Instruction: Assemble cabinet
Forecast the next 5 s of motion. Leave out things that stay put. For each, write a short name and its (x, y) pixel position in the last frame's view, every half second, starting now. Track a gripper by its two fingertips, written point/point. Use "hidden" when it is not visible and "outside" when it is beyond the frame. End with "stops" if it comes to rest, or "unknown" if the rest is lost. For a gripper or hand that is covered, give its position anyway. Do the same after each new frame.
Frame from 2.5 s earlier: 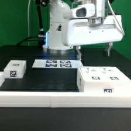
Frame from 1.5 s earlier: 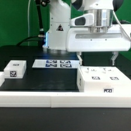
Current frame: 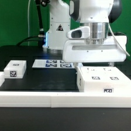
white cabinet body with two doors: (104, 80) (104, 80) (104, 80) (104, 80) (104, 79) (104, 79) (104, 76) (104, 74) (104, 71) (104, 70) (104, 69)
gripper: (81, 76)/(106, 75) (83, 78)/(107, 77) (84, 80)/(108, 79) (90, 80)/(103, 79) (95, 80)/(95, 80) (95, 78)/(95, 78) (96, 63)/(96, 63) (96, 63)/(96, 63) (97, 56)/(97, 56) (97, 55)/(97, 55) (98, 49)/(98, 49)

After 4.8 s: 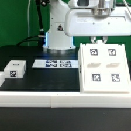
white cabinet body with two doors: (104, 69) (103, 68) (104, 68) (105, 67) (105, 68) (106, 70) stops
gripper: (98, 53)/(98, 53) (98, 47)/(98, 47) (98, 45)/(98, 45) (100, 44)/(100, 44) (100, 45)/(100, 45) (101, 42)/(101, 42) (100, 42)/(104, 42) (93, 42)/(112, 42) (83, 51)/(109, 50) (82, 52)/(108, 51) (63, 55)/(88, 55)

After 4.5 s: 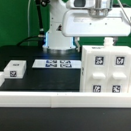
white rectangular cabinet top: (15, 69) (15, 69) (15, 69) (15, 69) (15, 69) (15, 69) (16, 69) (17, 69) (17, 69) (28, 52) (53, 33)
gripper: (82, 52)/(108, 51) (63, 55)/(88, 55) (38, 56)/(63, 57) (17, 57)/(42, 57) (4, 60)/(29, 60) (3, 63)/(27, 63) (4, 68)/(28, 67) (8, 69)/(25, 69) (8, 69)/(25, 69) (15, 54)/(32, 54) (40, 32)/(58, 31)

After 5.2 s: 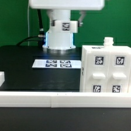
white rectangular cabinet top: (66, 26) (74, 27) (93, 25) (110, 30) (112, 32) (110, 35) (111, 37) (111, 38) (111, 38) (110, 38) (109, 38)
gripper: (53, 27)/(72, 27) (64, 26)/(84, 27) (79, 24)/(100, 25) (99, 29)/(121, 29) (99, 31)/(122, 31) (97, 34)/(120, 34) (98, 38)/(120, 37) (98, 38)/(120, 37) (98, 38)/(121, 38) (98, 38)/(122, 38) (98, 38)/(121, 38)

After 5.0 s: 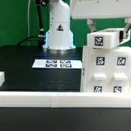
gripper: (98, 38)/(121, 38) (102, 40)/(120, 41) (108, 41)/(118, 42) (110, 41)/(121, 42) (113, 25)/(127, 21) (111, 26)/outside (104, 27)/outside (102, 28)/outside (102, 27)/outside (106, 27)/(126, 25) (109, 30)/(118, 29)

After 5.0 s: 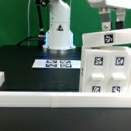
gripper: (109, 30)/(118, 29) (107, 37)/(114, 35) (107, 38)/(113, 36) (104, 38)/(115, 36) (100, 38)/(119, 36) (99, 38)/(122, 37) (99, 39)/(122, 37) (101, 39)/(120, 37) (104, 39)/(118, 37) (105, 39)/(119, 37) (107, 29)/(124, 23)

